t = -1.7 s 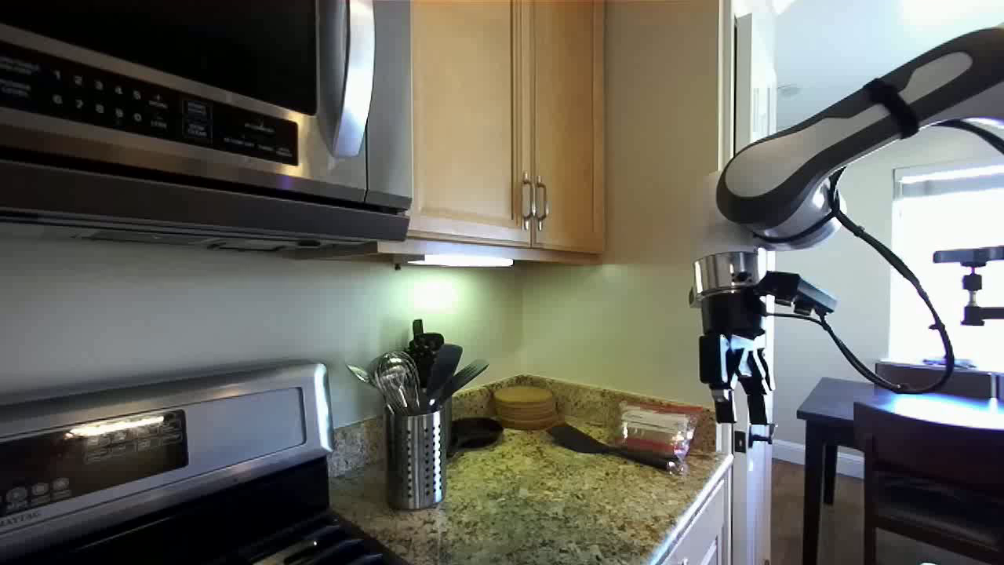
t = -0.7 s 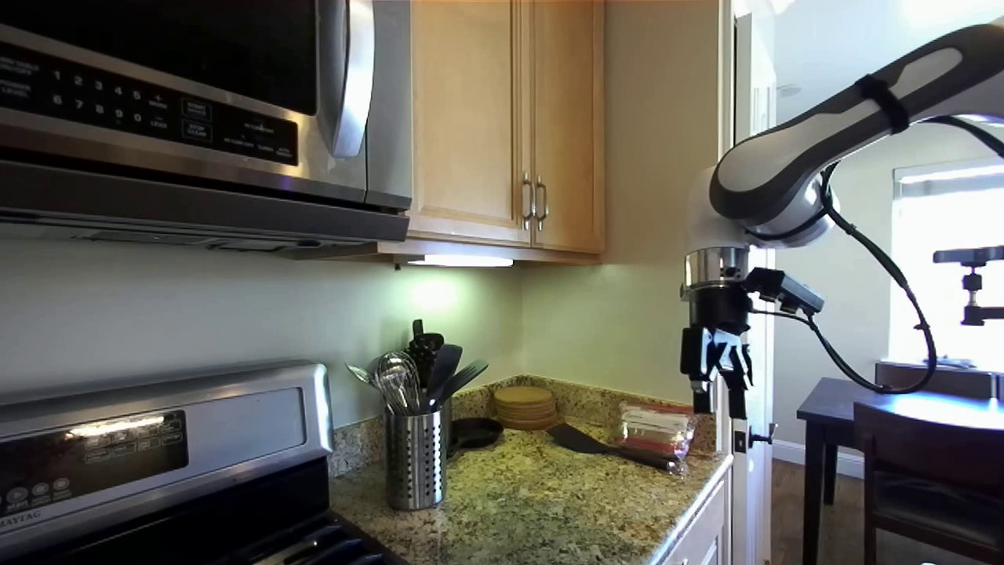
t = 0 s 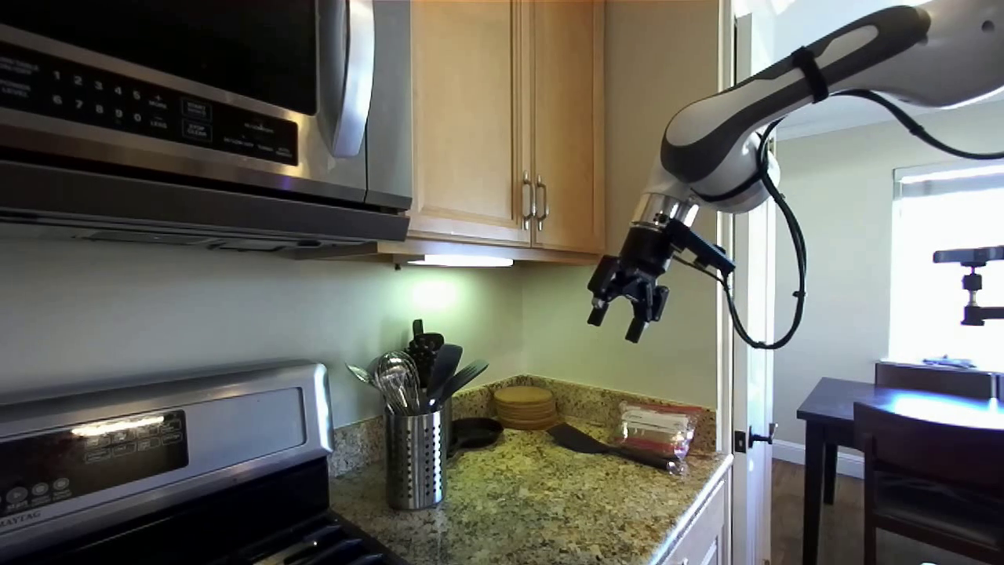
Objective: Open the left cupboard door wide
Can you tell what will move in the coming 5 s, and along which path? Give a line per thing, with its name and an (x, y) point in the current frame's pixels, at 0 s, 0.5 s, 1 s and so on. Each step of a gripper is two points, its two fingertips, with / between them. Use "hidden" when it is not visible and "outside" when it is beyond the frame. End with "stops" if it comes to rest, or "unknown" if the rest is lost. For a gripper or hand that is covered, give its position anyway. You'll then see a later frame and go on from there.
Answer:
gripper: (630, 340)/(596, 326) (612, 324)/(579, 311) (603, 316)/(571, 305) (577, 278)/(548, 270) (568, 228)/(540, 220) (559, 206)/(531, 196) (544, 205)/(522, 197) (532, 199)/(524, 197) (532, 199)/(527, 198) (539, 197)/(533, 196) (557, 191)/(551, 191)

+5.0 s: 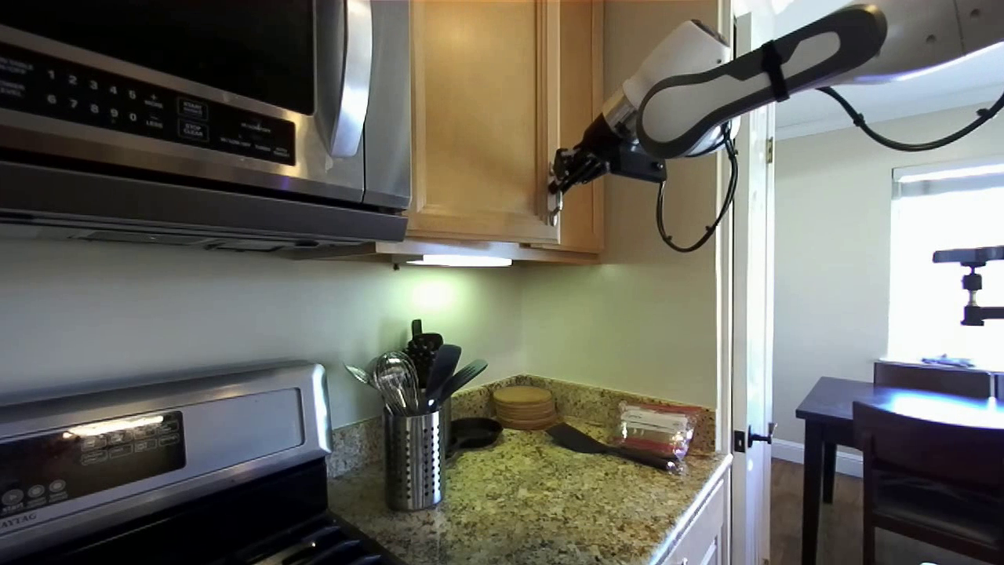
wooden cupboard door: (485, 119) (496, 118) (508, 117) stops
gripper: (557, 191)/(551, 191) (575, 184)/(569, 183) (591, 172)/(586, 172) (581, 132)/(567, 127) (567, 130)/(550, 113) (585, 140)/(572, 115) (595, 153)/(585, 127) (626, 218)/(617, 198) (663, 251)/(647, 240) (656, 250)/(633, 242) (602, 225)/(574, 215)

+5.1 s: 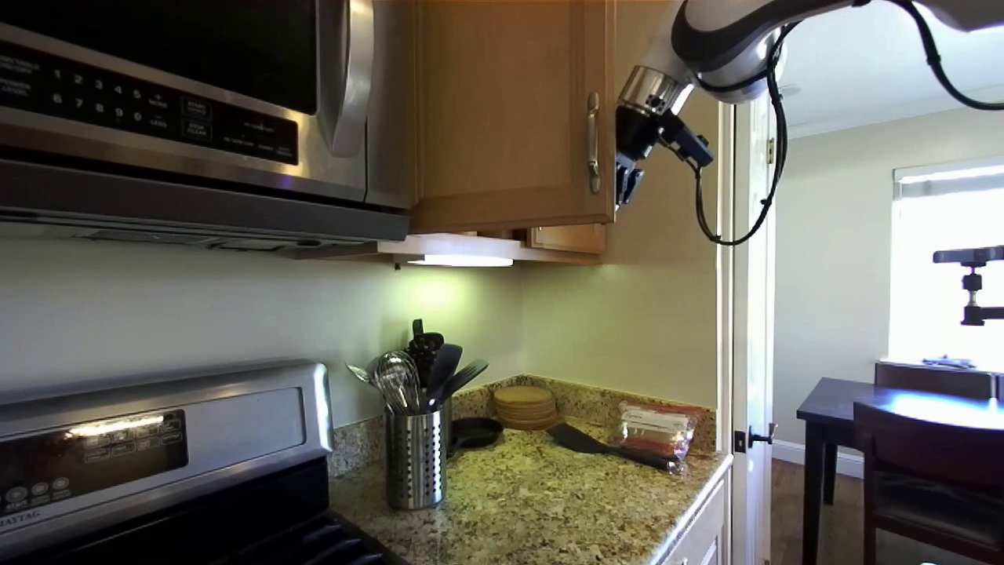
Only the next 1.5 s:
wooden cupboard door: (513, 113) (509, 112) (489, 109) (471, 107)
gripper: (598, 222)/(570, 212) (579, 203)/(552, 190) (558, 191)/(535, 173) (573, 237)/(550, 225)

